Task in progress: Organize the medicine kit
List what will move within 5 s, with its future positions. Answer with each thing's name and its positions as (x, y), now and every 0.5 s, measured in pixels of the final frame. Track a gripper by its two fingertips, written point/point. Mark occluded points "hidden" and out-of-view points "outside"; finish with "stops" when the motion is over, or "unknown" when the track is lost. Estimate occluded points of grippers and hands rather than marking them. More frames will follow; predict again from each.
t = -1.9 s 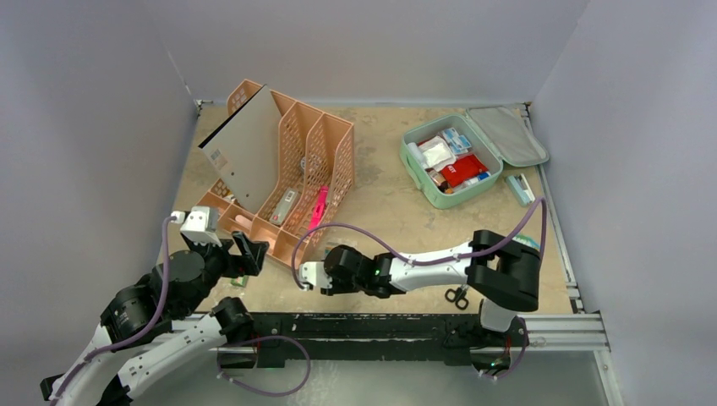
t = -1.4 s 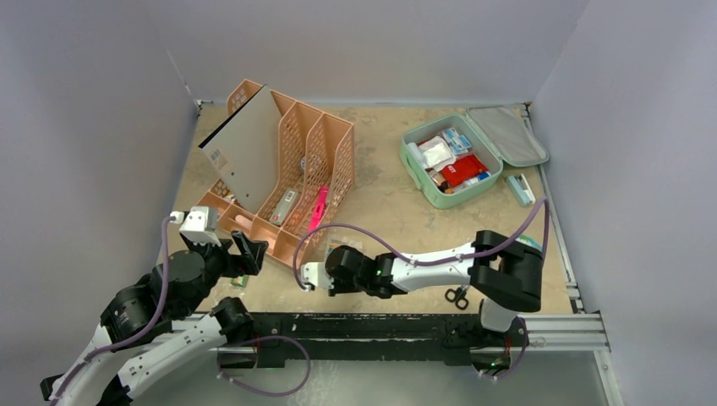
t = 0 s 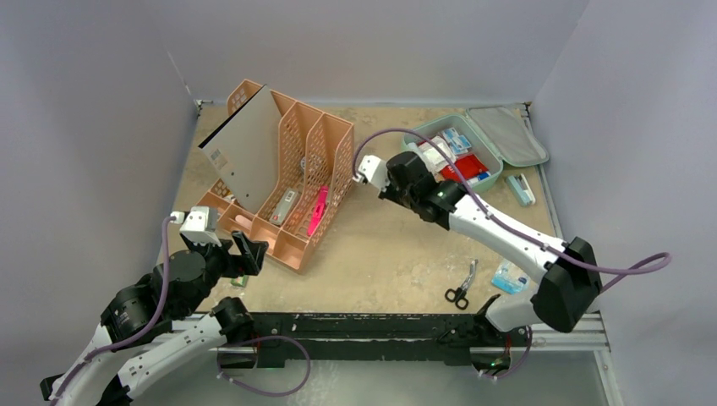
robot's left gripper: (234, 240)/(266, 242) (234, 240)/(266, 242) (233, 240)/(266, 241) (233, 240)/(266, 241) (234, 239)/(267, 241) (241, 239)/(275, 241) (268, 237)/(302, 242) (305, 222)/(334, 242) (312, 235)/(339, 255) (293, 231)/(326, 246) (278, 229)/(313, 240)
robot's right gripper: (404, 186)/(404, 186) (438, 167)/(438, 167) (450, 164)/(450, 164) (457, 170)/(457, 170) (457, 172)/(464, 167) (445, 146)/(462, 140) (412, 162)/(439, 162) (438, 182)/(469, 192) (476, 196)/(507, 214) (521, 205)/(544, 226) (525, 235)/(540, 251)

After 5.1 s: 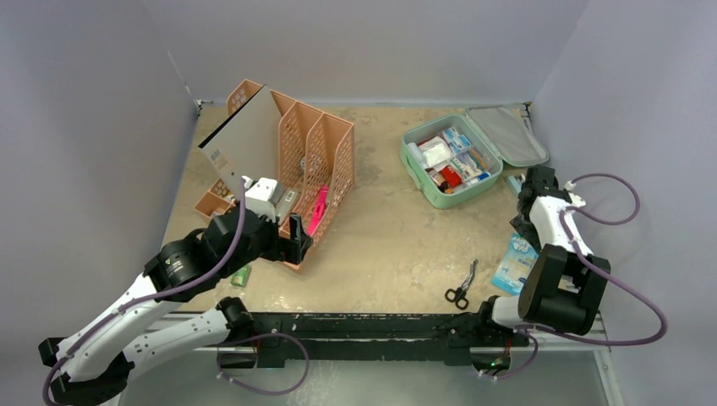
blue and white pouch: (514, 265) (514, 259) (514, 254) (514, 249) (511, 233) (494, 204) (470, 171) (456, 156) (455, 161) stops
robot's left gripper: (277, 230)/(312, 240) (275, 232)/(309, 241) (266, 235)/(301, 241) (267, 241)/(301, 251) (268, 240)/(301, 251) (267, 240)/(300, 252) (266, 240)/(299, 251) (270, 239)/(303, 249) (275, 236)/(309, 246) stops
robot's right gripper: (526, 236)/(541, 252) (523, 243)/(536, 260) (526, 245)/(528, 248) (529, 233)/(529, 233) (527, 211)/(527, 211) (495, 181)/(495, 181) (464, 142)/(464, 142) (447, 134)/(447, 134) (446, 140)/(446, 140) (442, 146)/(447, 145) (450, 151)/(454, 151)

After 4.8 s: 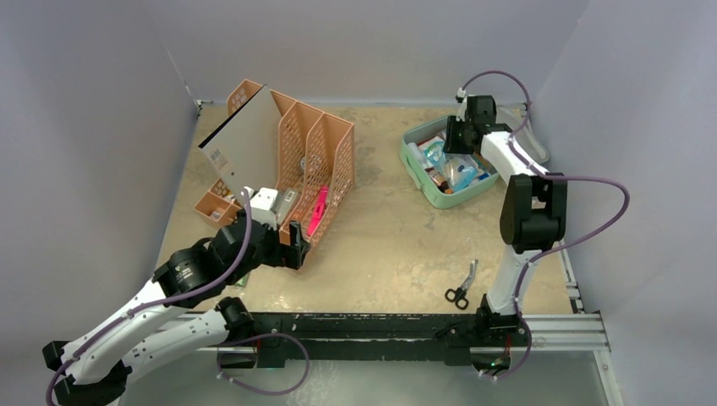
robot's right gripper: (445, 149)/(453, 150) (451, 159)/(453, 159) (452, 159)/(456, 159) (468, 156)/(481, 161) (479, 209)/(493, 221) (473, 253)/(486, 264) (467, 260)/(477, 269) (465, 260)/(472, 266) (470, 257)/(480, 265) (472, 263)/(483, 273) (458, 267)/(464, 271)

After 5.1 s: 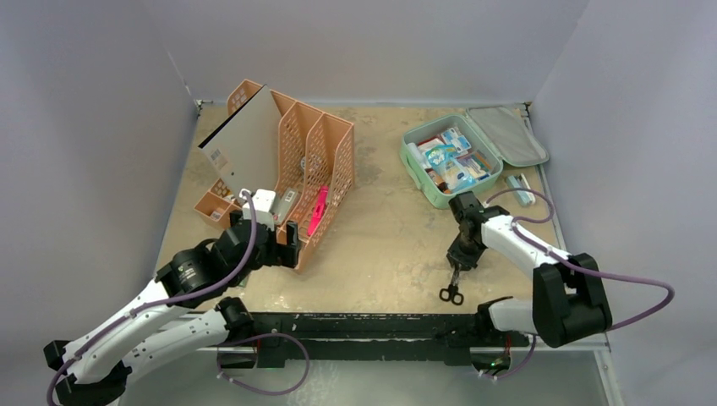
black-handled scissors: (454, 283) (449, 280) (449, 280) (443, 276) (426, 266) (405, 257) (401, 230) (434, 182) (448, 164) (454, 161) (462, 158)
robot's left gripper: (264, 235)/(300, 243) (260, 239)/(298, 239) (260, 242)/(298, 240) (263, 243)/(301, 241) (264, 244)/(300, 242) (274, 244)/(309, 246) (279, 242)/(312, 247) (273, 240)/(306, 247) (272, 239)/(305, 245) (267, 239)/(301, 245) (264, 239)/(298, 245)
robot's right gripper: (453, 265)/(458, 268) (437, 238)/(446, 242) (450, 267)/(461, 271) (446, 266)/(455, 270) (431, 254)/(433, 255) (403, 243)/(404, 243) (397, 214)/(399, 214) (426, 166)/(428, 165) (446, 144)/(448, 143) (449, 153)/(451, 152) (451, 148)/(453, 147)

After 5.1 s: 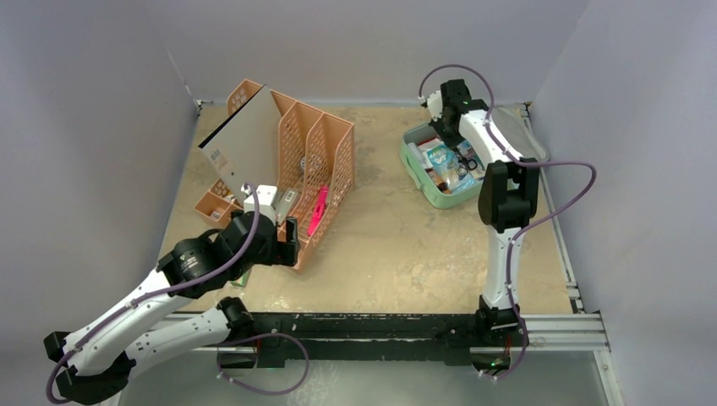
robot's left gripper: (264, 239)/(299, 245) (266, 238)/(302, 242) (257, 238)/(295, 235) (247, 245)/(284, 234) (229, 247)/(257, 220) (228, 275)/(246, 243) (236, 287)/(252, 258) (235, 287)/(247, 260) (241, 288)/(250, 266) (237, 285)/(245, 268) (230, 260)/(238, 243)
robot's right gripper: (453, 146)/(455, 145) (456, 145)/(462, 141) (452, 136)/(467, 130) (413, 167)/(434, 160) (409, 187)/(437, 181) (409, 189)/(438, 182) (416, 188)/(447, 182) (420, 186)/(452, 182) (427, 186)/(460, 183) (430, 189)/(464, 186) (421, 184)/(449, 185)

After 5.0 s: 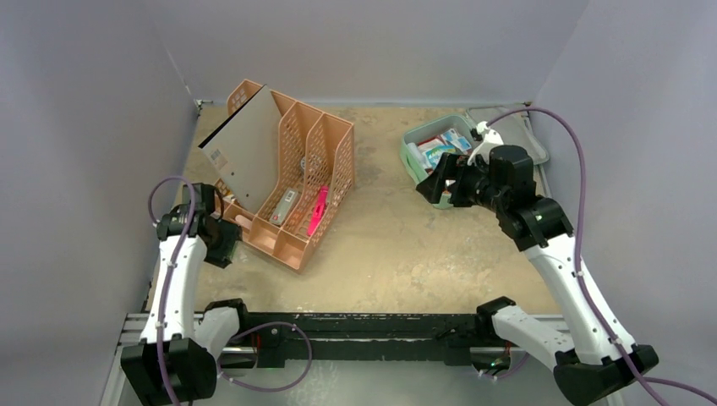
small green box: hidden (255, 229) (268, 220) (280, 212) (286, 208) (291, 204) (333, 186) (408, 154) hidden hidden hidden
robot's left gripper: (231, 259)/(239, 241) (256, 240)/(262, 221) (277, 225)/(281, 205) (283, 220)/(286, 200) (285, 219)/(287, 199) (284, 222)/(288, 191) (282, 223)/(289, 189) (267, 224)/(286, 202) (258, 237)/(283, 221) stops
robot's right gripper: (419, 185)/(447, 186) (381, 190)/(399, 190) (306, 208)/(326, 203) (276, 203)/(294, 197) (274, 204)/(283, 201) (279, 202)/(283, 201) (325, 184)/(329, 183) (418, 164)/(422, 165) (447, 166)/(451, 168) (460, 174)/(463, 176) (458, 180)/(462, 184)

